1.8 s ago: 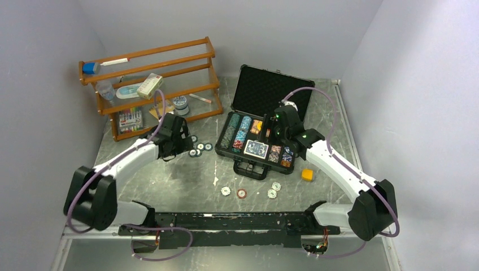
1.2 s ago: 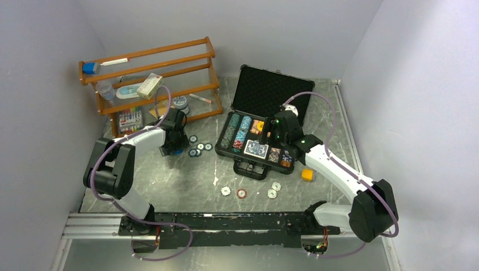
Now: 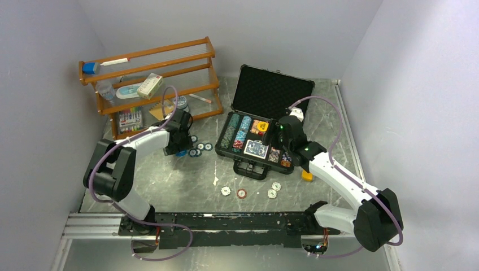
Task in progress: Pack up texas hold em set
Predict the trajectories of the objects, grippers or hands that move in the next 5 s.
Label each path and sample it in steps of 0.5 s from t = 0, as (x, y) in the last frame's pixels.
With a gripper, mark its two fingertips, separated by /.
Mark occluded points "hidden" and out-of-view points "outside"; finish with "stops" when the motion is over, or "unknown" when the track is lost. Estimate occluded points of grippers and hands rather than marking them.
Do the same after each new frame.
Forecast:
blue round blind button: (182, 152) (183, 152) (191, 145) (230, 141) (254, 147) (256, 148) (257, 148) (257, 147) hidden (257, 147) (257, 147)
robot's left gripper: (173, 154)/(188, 149) (176, 152)/(187, 149) (184, 145)/(194, 143) (229, 138)/(240, 139) (255, 141)/(265, 143) (252, 144)/(265, 148) (241, 136)/(258, 140) (189, 121)/(211, 121) (172, 126)/(194, 125) stops
robot's right gripper: (264, 136)/(278, 140) (264, 136)/(278, 139) (264, 136)/(279, 139) (278, 131)/(293, 137) (287, 135)/(301, 143) (286, 134)/(300, 142) (277, 136)/(291, 141) (234, 140)/(250, 139) (212, 167)/(228, 162) (219, 191)/(233, 182) (220, 193)/(230, 187)

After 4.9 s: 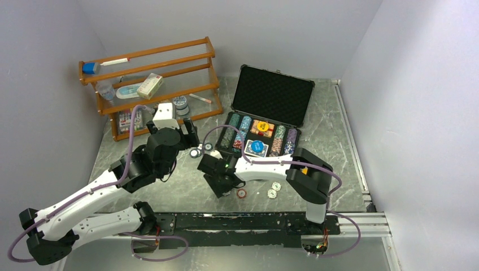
white poker chip: (225, 191) hidden hidden hidden hidden (237, 152) (241, 147) (260, 144) hidden hidden hidden
robot's left gripper: (173, 129)/(196, 127) (176, 131)/(199, 129) (183, 150)/(201, 144) (206, 154)/(220, 154) (228, 156)/(236, 161) (234, 152)/(239, 155) (240, 150)/(240, 150) (256, 147)/(256, 148) (281, 144)/(281, 145) (289, 154)/(289, 154) (289, 154)/(289, 156)
robot's right gripper: (220, 194)/(231, 186) (221, 191)/(229, 186) (227, 174)/(237, 171) (237, 147)/(247, 149) (239, 146)/(246, 150) (237, 146)/(244, 151) (236, 143)/(246, 149) (276, 113)/(288, 123) (303, 129)/(309, 142) stops

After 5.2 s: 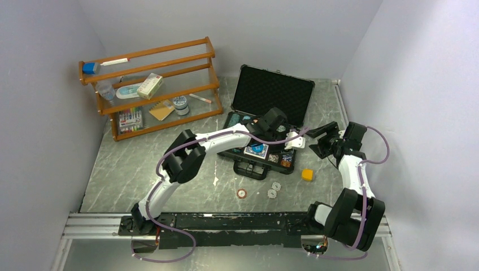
robot's left gripper: (290, 149)/(289, 156) (288, 141)/(288, 149) (251, 132)/(256, 139) (243, 139)/(249, 145) (242, 139)/(248, 146) (221, 128)/(234, 135) (207, 124)/(223, 129) (203, 125)/(219, 129) stops
robot's right gripper: (306, 132)/(310, 144) (301, 137)/(306, 145) (285, 152)/(290, 156) (288, 152)/(292, 154) (285, 150)/(293, 154) (267, 173)/(282, 176) (264, 188)/(279, 192) (268, 191)/(276, 194) (276, 180)/(284, 183) (275, 183)/(284, 186) (272, 184)/(283, 187)

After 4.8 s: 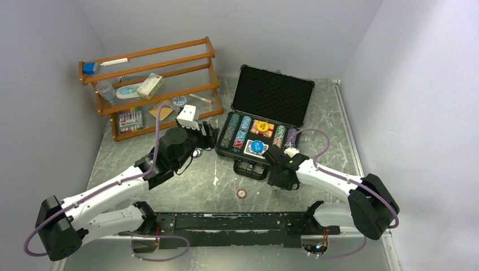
white poker chip: (276, 186) (276, 186) (276, 185) hidden hidden (261, 148) hidden hidden hidden hidden hidden
robot's left gripper: (202, 125)/(218, 128) (202, 125)/(219, 128) (201, 126)/(220, 130) (220, 135)/(237, 143) (247, 149)/(257, 154) (256, 150)/(263, 152) (263, 147)/(263, 147) (264, 154)/(264, 154) (273, 160)/(273, 161) (271, 163)/(271, 164) (276, 155)/(276, 156)
robot's right gripper: (272, 184)/(282, 187) (271, 184)/(282, 187) (272, 183)/(280, 186) (268, 168)/(276, 171) (266, 147)/(273, 151) (260, 143)/(267, 148) (259, 141)/(265, 146) (277, 122)/(289, 132) (299, 133)/(308, 144) (301, 134)/(310, 146) (301, 137)/(309, 148)

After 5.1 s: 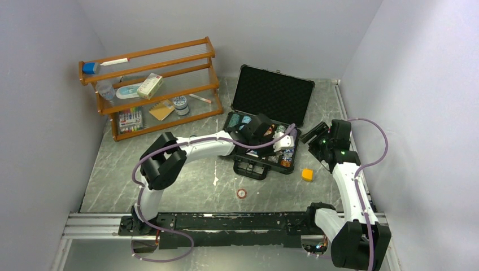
robot's left gripper: (277, 155)/(277, 156) (278, 154)/(278, 155) (276, 158)/(276, 159) (271, 161)/(271, 161) (273, 158)/(273, 165) (273, 146)/(274, 156) (255, 132)/(263, 145) (206, 120)/(226, 129) (189, 133)/(209, 138) stops
robot's right gripper: (301, 137)/(309, 148) (300, 137)/(309, 148) (300, 137)/(309, 148) (300, 138)/(309, 148) (300, 138)/(309, 148) (297, 141)/(306, 150) (275, 152)/(284, 156) (246, 173)/(263, 172) (235, 193)/(252, 188) (237, 195)/(250, 191) (237, 192)/(245, 190)

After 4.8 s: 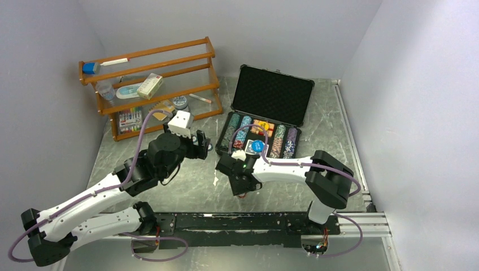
red-orange poker chip: (241, 193) (240, 181) (240, 174) hidden hidden (241, 158) (271, 158) hidden hidden hidden hidden
robot's left gripper: (189, 134)/(209, 139) (204, 156)/(221, 160) (226, 174)/(235, 177) (237, 169)/(242, 171) (237, 167)/(238, 167) (239, 161)/(239, 161) (277, 159)/(277, 160) (286, 167)/(286, 167) (287, 166)/(287, 166) (285, 163)/(285, 163) (286, 156)/(286, 165)
robot's right gripper: (237, 193)/(245, 191) (236, 179)/(244, 178) (240, 169)/(247, 171) (237, 166)/(243, 169) (235, 163)/(241, 167) (252, 132)/(264, 139) (288, 128)/(296, 138) (297, 132)/(303, 143) stops

